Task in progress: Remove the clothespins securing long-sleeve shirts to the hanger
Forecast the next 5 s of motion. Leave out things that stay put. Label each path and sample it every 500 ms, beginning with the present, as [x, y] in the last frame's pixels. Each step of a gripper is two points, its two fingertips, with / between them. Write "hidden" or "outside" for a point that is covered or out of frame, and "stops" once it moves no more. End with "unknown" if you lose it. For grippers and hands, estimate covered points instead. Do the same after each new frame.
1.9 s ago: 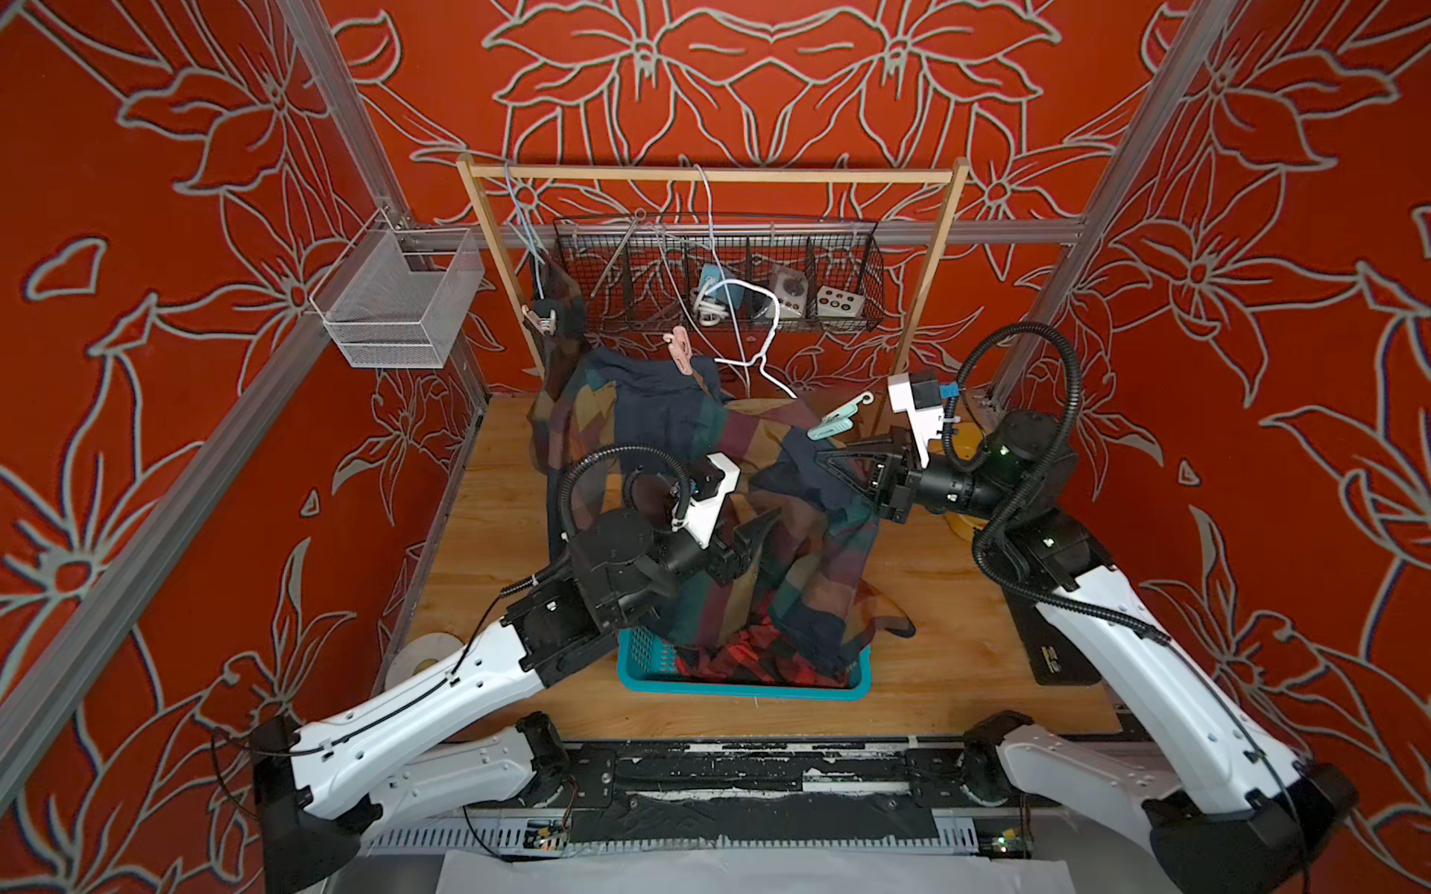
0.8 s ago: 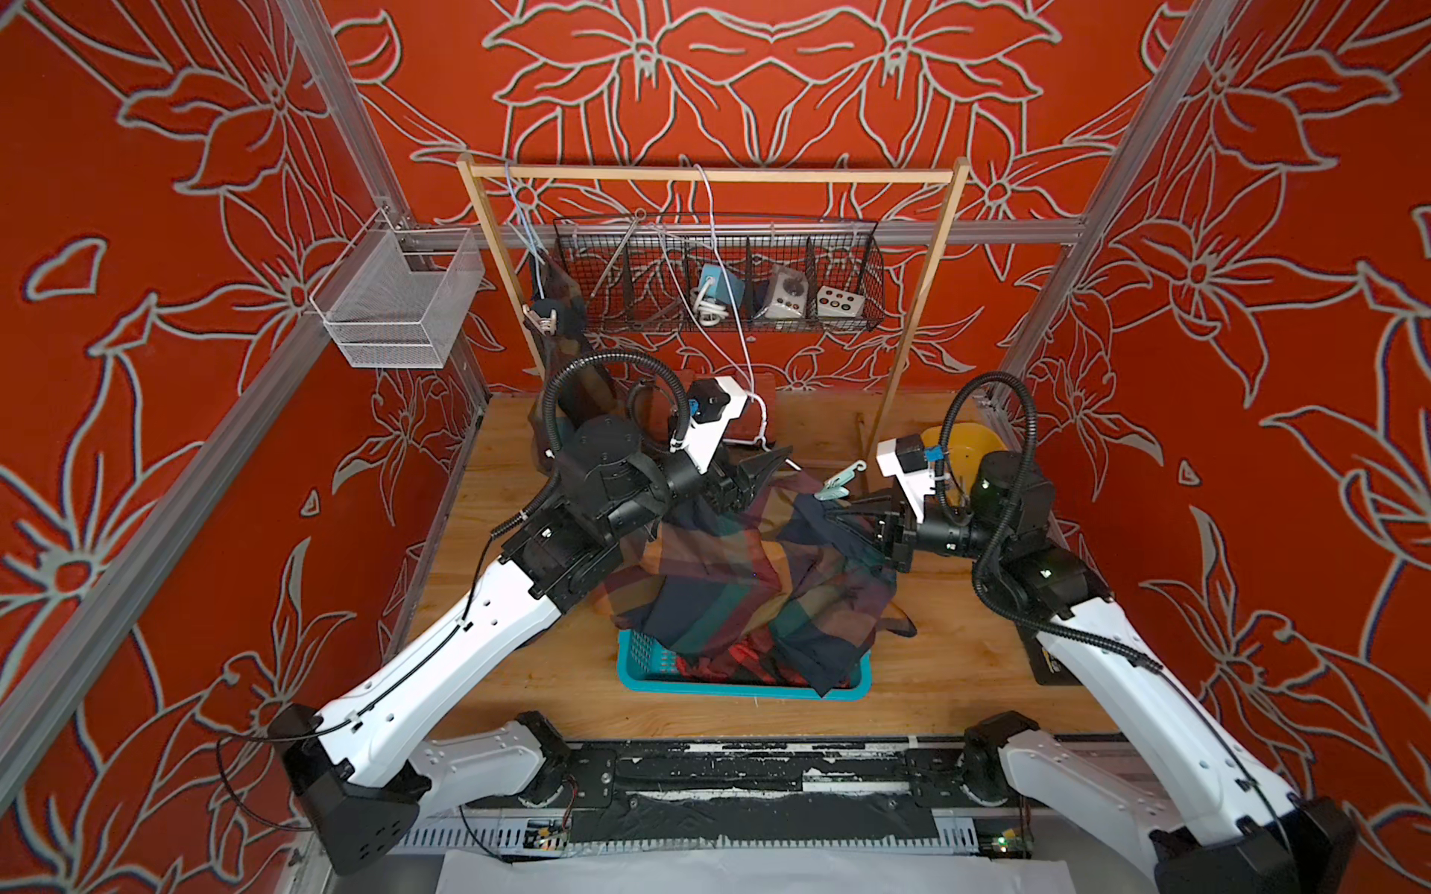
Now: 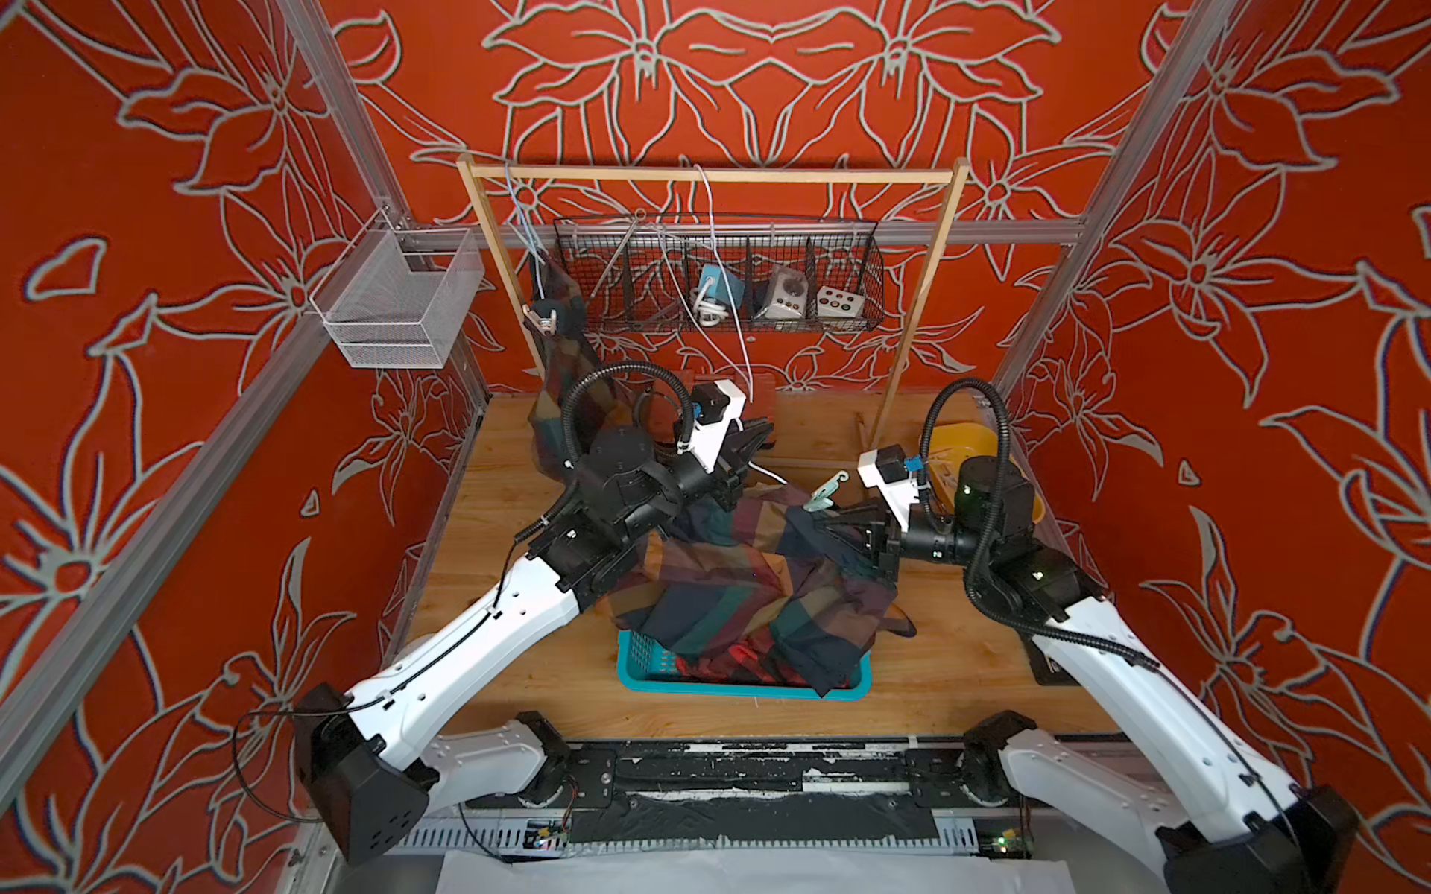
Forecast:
mint green clothespin: [827, 492] [807, 505] [801, 506] [801, 505] [804, 498] [832, 493] [897, 470] hidden [968, 492] hidden hidden
right gripper: [812, 514]/[812, 523] [836, 503]/[827, 534] [825, 497]/[819, 538] [810, 493]/[795, 530] [802, 495]/[795, 510] [824, 486]/[818, 495] [893, 455]/[888, 464] [952, 454]/[947, 467] [958, 436]/[955, 460] [866, 472]/[856, 505] [807, 494]/[796, 520]

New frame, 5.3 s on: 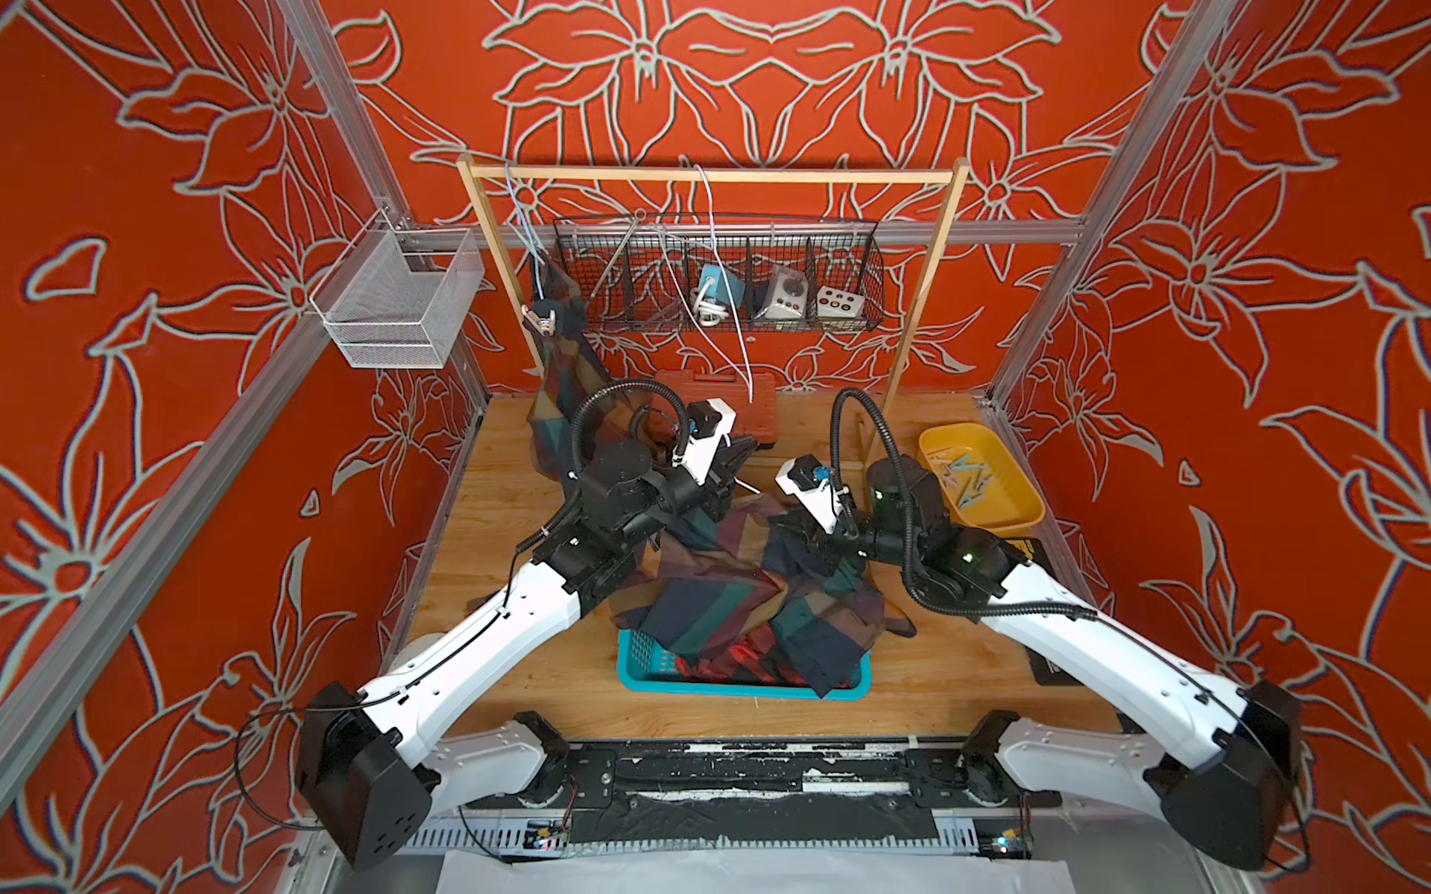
white wire hanger: [724, 492] [751, 494] [777, 496] [779, 501] [775, 507] [771, 512] [762, 514] [752, 518] [765, 516] [765, 516] hidden
left gripper: [754, 436]/[758, 443] [735, 441]/[750, 466] [717, 446]/[742, 489] [719, 453]/[741, 495] [726, 461]/[742, 495] [731, 472]/[740, 495] [728, 479]/[731, 487] [724, 471]/[726, 478] [727, 457]/[730, 464] [720, 440]/[722, 447] [720, 439]/[722, 445]
right gripper: [780, 503]/[769, 523] [801, 514]/[795, 529] [821, 525]/[820, 535] [822, 530]/[822, 539] [817, 534]/[817, 543] [814, 536]/[814, 545] [805, 540]/[805, 549] [800, 546]/[800, 556] [822, 537]/[819, 554] [765, 474]/[754, 516] [720, 452]/[708, 485]

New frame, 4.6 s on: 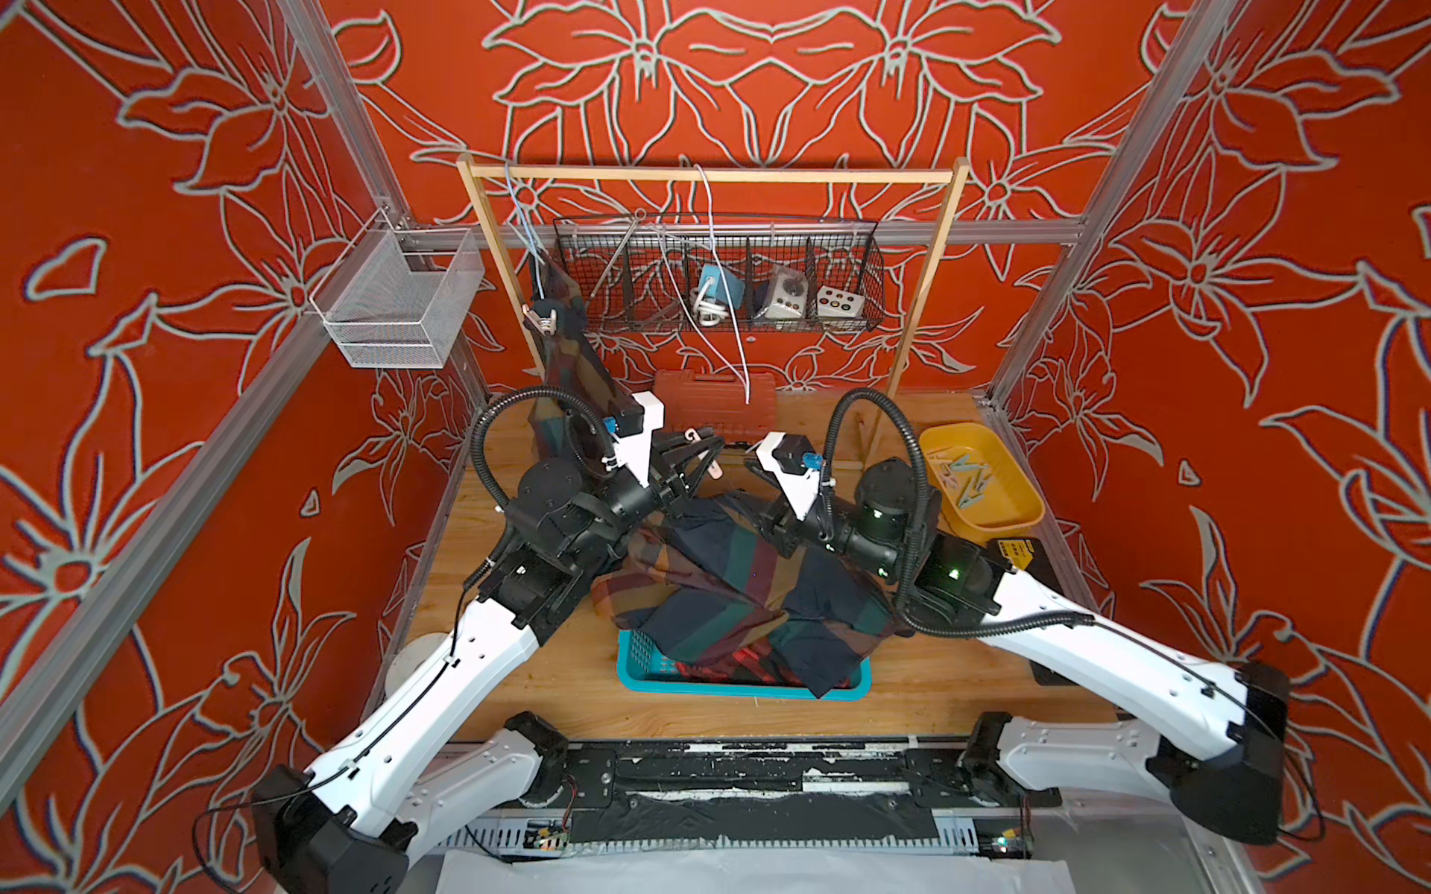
pink clothespin: [702, 454] [702, 451] [705, 449] [719, 452] [822, 454] [923, 449] hidden hidden hidden [955, 474] hidden
left gripper: [720, 440]/[722, 447] [720, 438]/[722, 445] [721, 435]/[725, 443] [712, 427]/[735, 452] [692, 418]/[738, 462] [681, 417]/[730, 461] [679, 419]/[728, 462] [677, 423]/[727, 465] [677, 429]/[727, 469] stops
right gripper: [745, 460]/[731, 503] [711, 449]/[700, 478] [705, 452]/[698, 468] [715, 461]/[710, 470] [812, 467]/[806, 475] [915, 462]/[908, 470] [935, 455]/[928, 467] [905, 463]/[900, 475] [822, 487]/[820, 496] [781, 481]/[785, 499] [788, 471]/[792, 486]

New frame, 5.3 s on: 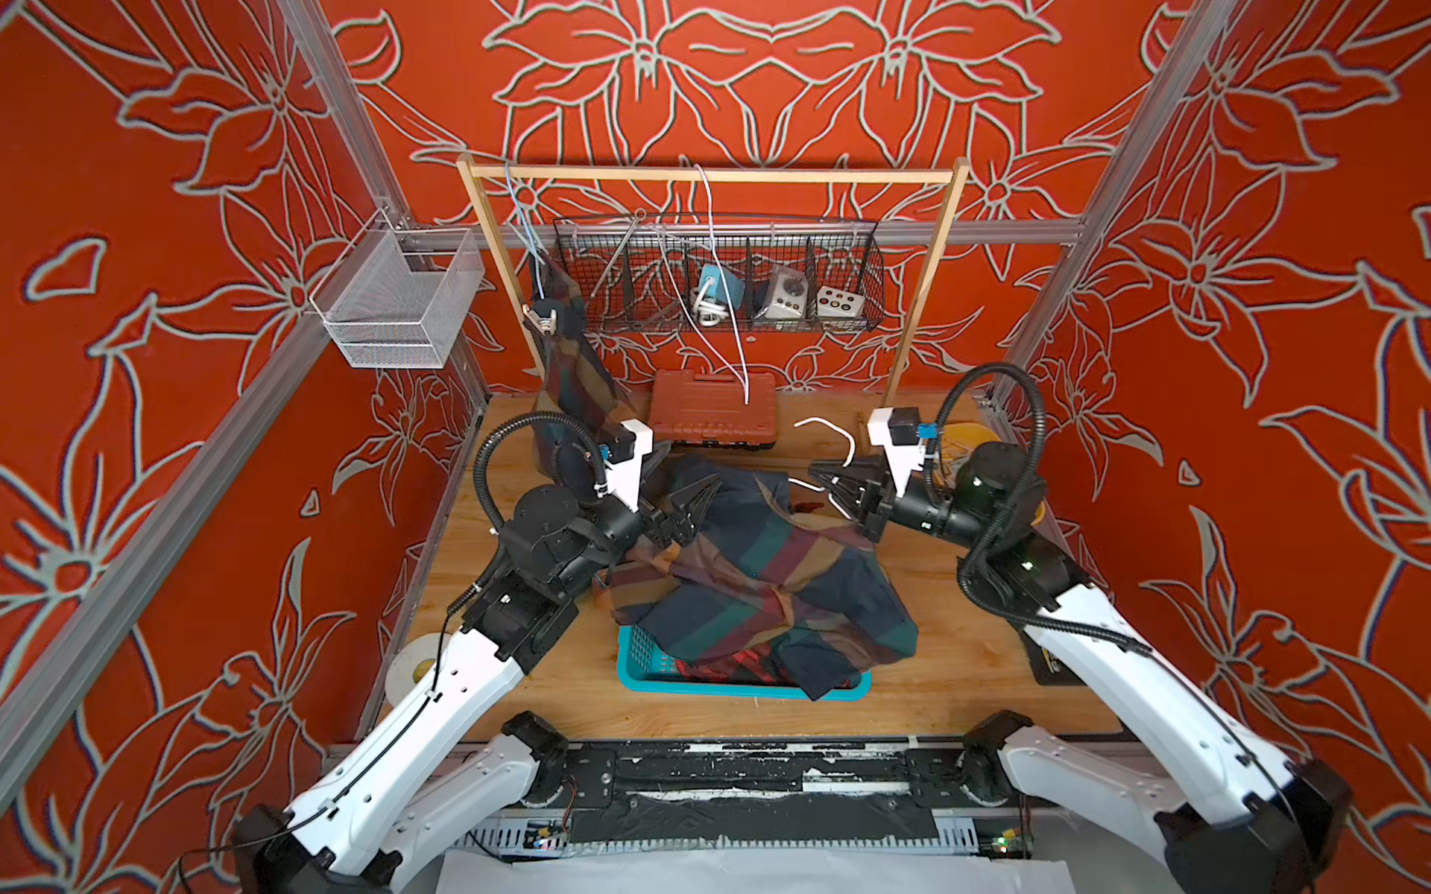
white wire hanger: [805, 505] [837, 500] stops
left gripper: [671, 445]/[720, 481] [676, 452]/[709, 482] [670, 458]/[694, 482] [662, 462]/[678, 481] [653, 467]/[662, 481] [595, 481]/[608, 492] [633, 483]/[646, 532] [648, 489]/[659, 522] [664, 495]/[672, 511] [669, 496]/[676, 503] [646, 487]/[658, 510]
right gripper: [809, 465]/[809, 474] [848, 457]/[848, 466] [854, 457]/[854, 466] [852, 457]/[852, 466] [850, 458]/[850, 467] [854, 454]/[854, 463] [850, 458]/[850, 467] stops

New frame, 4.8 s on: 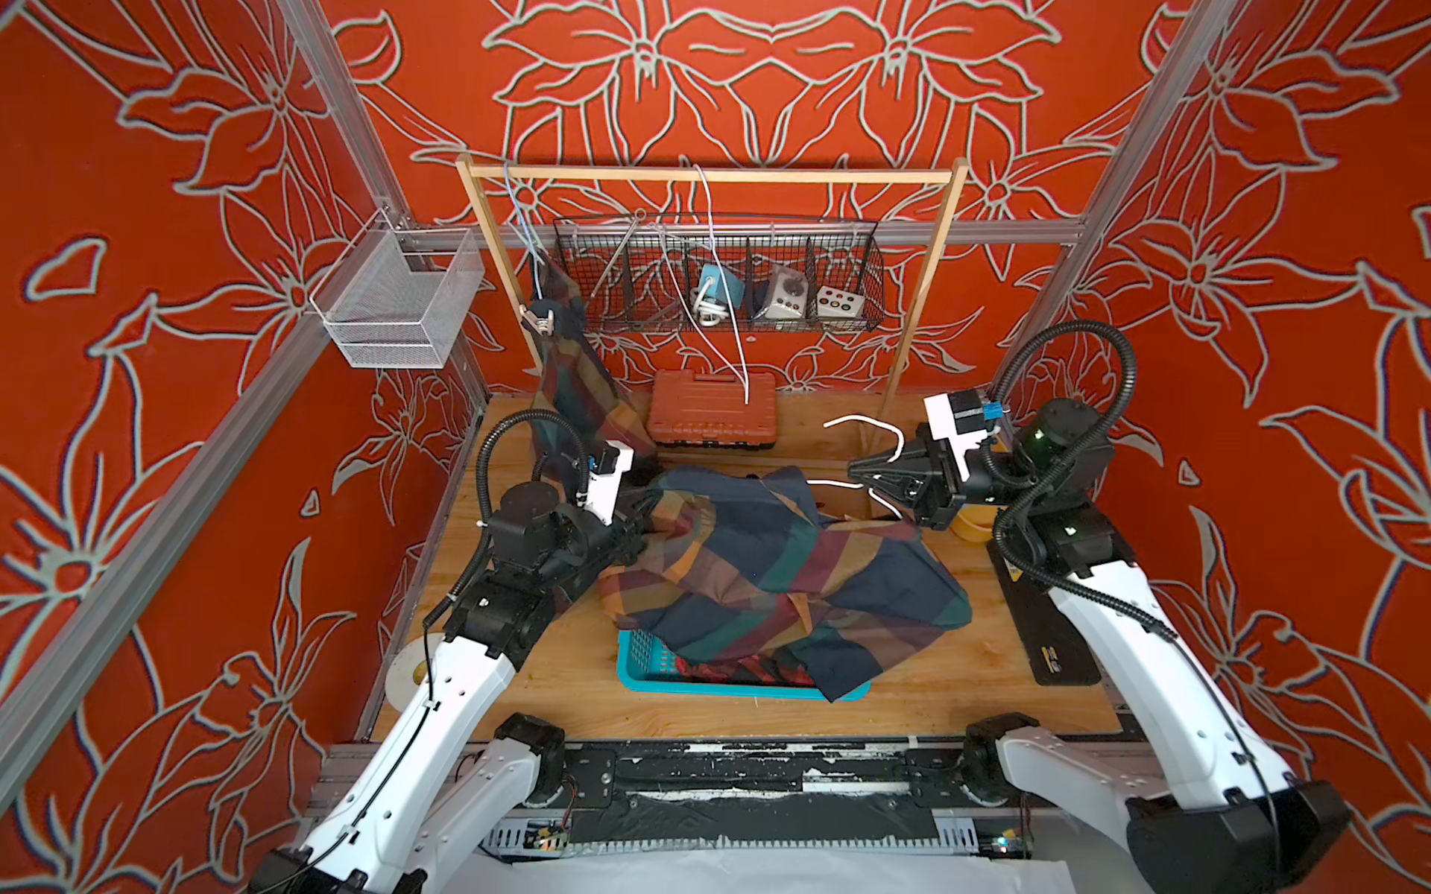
white wire hanger: [834, 507] [836, 505] [838, 503] [843, 501] [841, 492] [850, 476] [857, 464] [851, 474] [846, 485] [851, 494] [844, 499]
left gripper: [657, 487]/[664, 496] [628, 487]/[648, 532] [637, 483]/[677, 521] [669, 507]/[680, 521] [655, 494]/[662, 503] [643, 505]/[653, 521] [640, 511]/[656, 530] [654, 507]/[669, 523] [660, 497]/[682, 525] stops
right gripper: [845, 465]/[845, 474] [847, 463]/[847, 472] [847, 460]/[847, 469] [852, 456]/[852, 465] [854, 447]/[854, 456] [867, 430]/[867, 439] [877, 417]/[877, 426] [866, 427]/[866, 436] [862, 440]/[862, 449] [867, 450]/[867, 459] [862, 459]/[862, 468]

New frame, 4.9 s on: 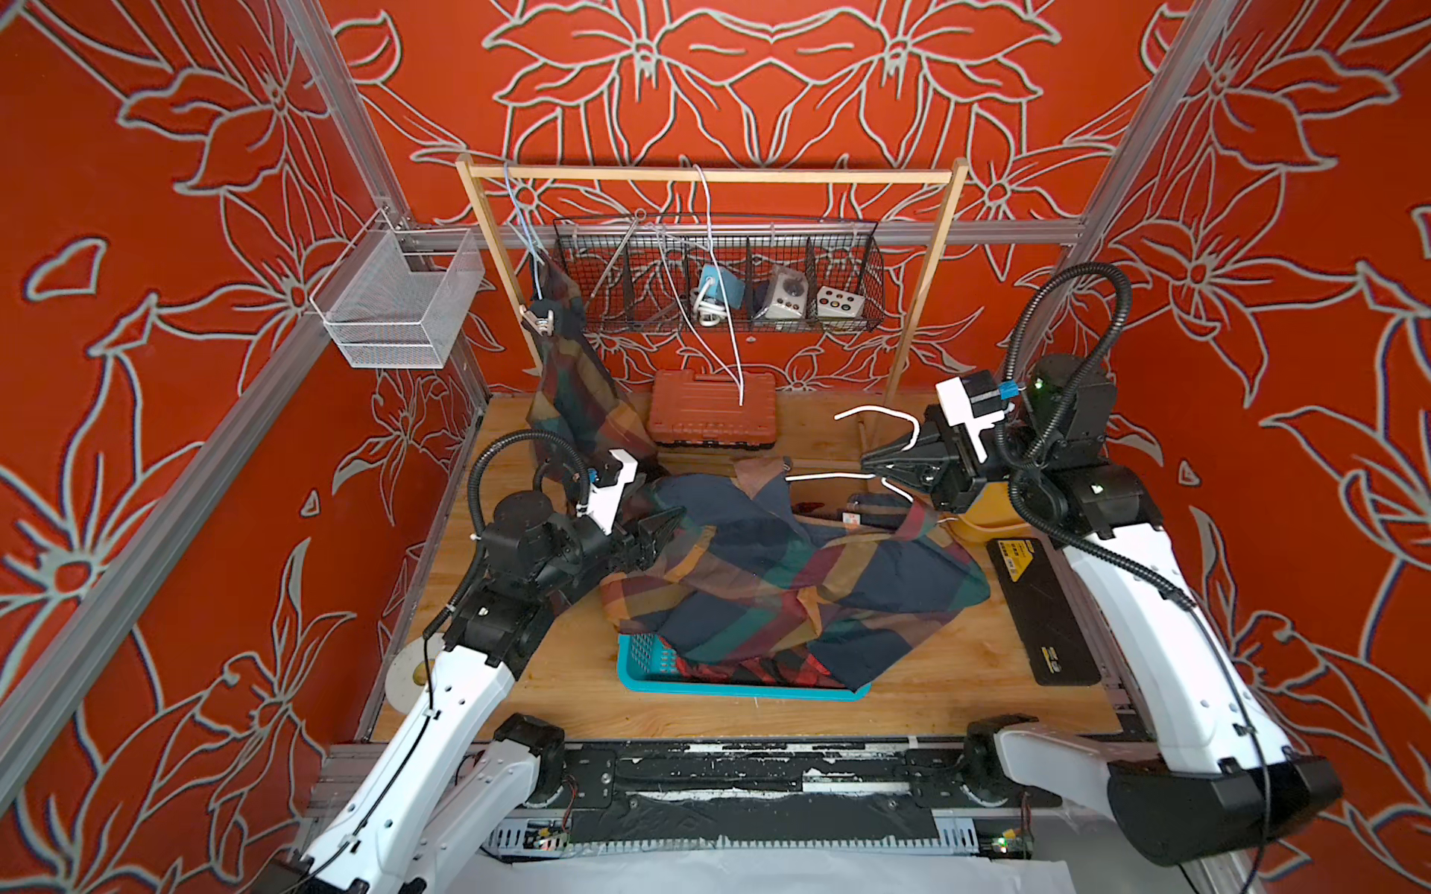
multicolored plaid shirt: [787, 579] [787, 579] [778, 568] [774, 565] [772, 567] [773, 577] [774, 587] [774, 592] [773, 596] stops
white wire hanger: [843, 498] [847, 503] [832, 496] [825, 483] [831, 468] [811, 481] [789, 497] [777, 507] [771, 515] [771, 501] [759, 460]
left gripper: [666, 503]/[682, 519] [673, 496]/[680, 505] [630, 494]/[637, 512] [622, 501]/[630, 519] [620, 504]/[630, 522] [627, 496]/[648, 516] [648, 475]/[680, 508] [698, 501]/[723, 546] [740, 545]/[755, 592] [733, 543]/[749, 583] [693, 507]/[706, 541]
right gripper: [861, 458]/[861, 467] [865, 463]/[865, 472] [859, 458]/[859, 467] [861, 447]/[861, 456] [872, 437]/[872, 446] [858, 451]/[858, 460] [830, 464]/[830, 473] [808, 473]/[808, 482] [794, 481]/[794, 489] [797, 482]/[795, 502] [832, 475]/[823, 506]

